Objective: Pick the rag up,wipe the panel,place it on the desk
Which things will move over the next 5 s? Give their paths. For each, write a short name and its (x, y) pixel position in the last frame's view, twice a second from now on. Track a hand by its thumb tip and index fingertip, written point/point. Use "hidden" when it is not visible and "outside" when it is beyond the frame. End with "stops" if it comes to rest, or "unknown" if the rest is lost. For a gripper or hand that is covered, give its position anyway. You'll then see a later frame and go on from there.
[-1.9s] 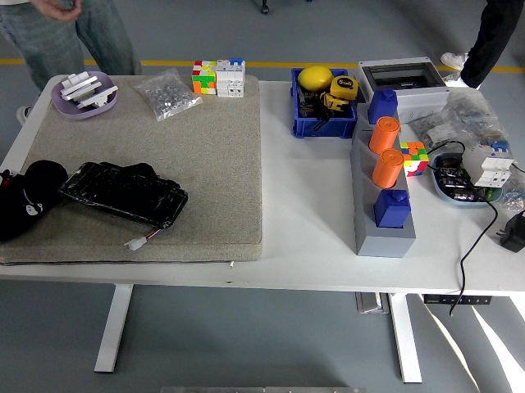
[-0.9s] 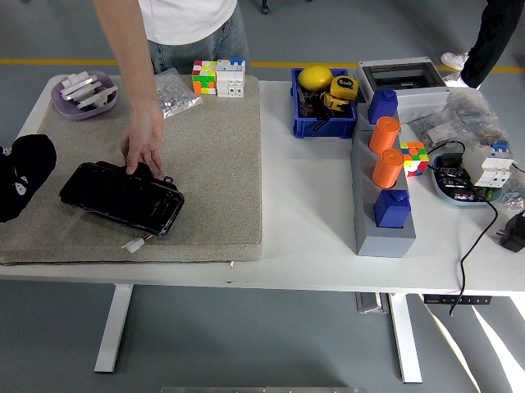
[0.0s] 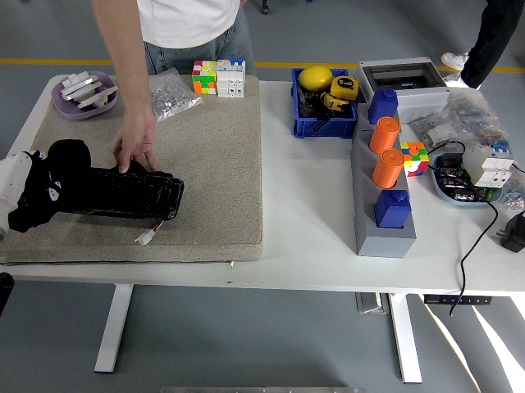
black rag: (54, 182) (71, 184) (106, 189) (142, 196) (160, 199) (138, 195) (95, 189) (64, 187) (49, 188) (76, 189) (126, 192)
robot hand: (43, 156)/(71, 160) (60, 158)/(88, 162) (99, 162)/(125, 167) (138, 170)/(162, 175) (158, 173)/(182, 178) (134, 168)/(159, 173) (86, 163)/(112, 166) (50, 163)/(78, 163) (33, 164)/(63, 162) (63, 164)/(92, 165) (121, 164)/(147, 170)

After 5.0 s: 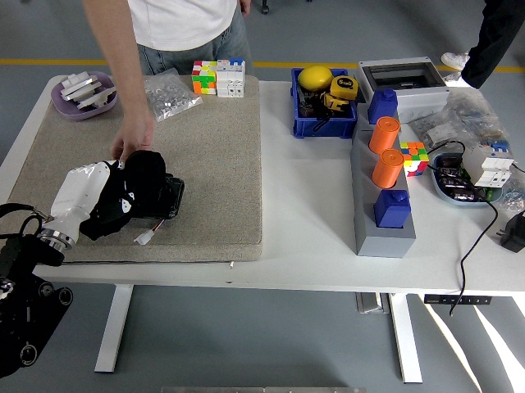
black rag: (126, 192) (168, 202) (157, 199) (114, 192) (75, 190) (50, 188) (73, 186) (118, 192) (157, 199) (158, 200) (122, 194)
robot hand: (121, 164)/(147, 170) (166, 176)/(190, 183) (155, 173)/(180, 179) (107, 167)/(133, 170) (64, 166)/(92, 167) (37, 164)/(66, 164) (62, 160)/(89, 162) (111, 166)/(137, 170) (154, 172)/(179, 178) (156, 174)/(180, 179) (115, 169)/(141, 172)
human hand on the right: (243, 11)/(246, 16) (239, 1)/(241, 4) outside outside outside outside outside outside outside outside outside

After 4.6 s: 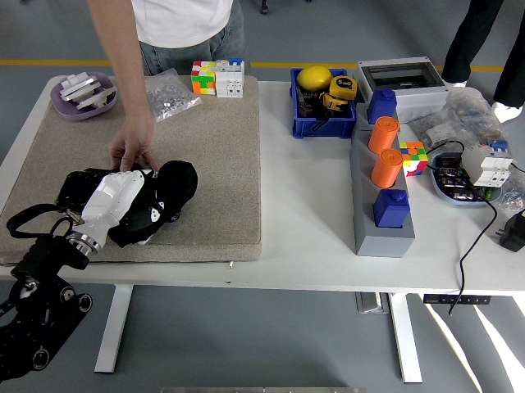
black rag: (157, 200) (113, 192) (69, 188) (32, 188) (18, 194) (23, 198) stops
robot hand: (154, 174)/(179, 179) (105, 168)/(131, 171) (57, 165)/(85, 165) (17, 167)/(45, 166) (2, 175)/(29, 174) (12, 175)/(37, 182) (13, 169)/(39, 183) (14, 170)/(39, 183) (15, 172)/(39, 183) (11, 171)/(39, 183) (8, 174)/(39, 183)
human hand on the left: (124, 173)/(146, 170) (122, 173)/(146, 170) (121, 172)/(146, 170) (118, 168)/(138, 164) (108, 45)/(103, 49) outside outside outside outside outside outside

